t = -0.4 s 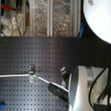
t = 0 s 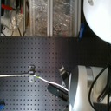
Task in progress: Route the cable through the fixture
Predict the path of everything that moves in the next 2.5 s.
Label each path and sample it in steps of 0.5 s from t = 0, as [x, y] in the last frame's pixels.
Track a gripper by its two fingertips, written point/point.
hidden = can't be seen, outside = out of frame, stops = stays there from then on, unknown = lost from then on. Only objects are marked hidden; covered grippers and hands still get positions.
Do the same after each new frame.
white cable: [56, 84] [56, 81] [55, 76] [54, 72] [53, 70] [53, 69]
robot's right gripper: [71, 59]/[71, 58] [69, 53]/[69, 52] [64, 52]/[64, 51] [64, 49]/[64, 48] [60, 48]/[60, 47] [57, 47]/[57, 46]

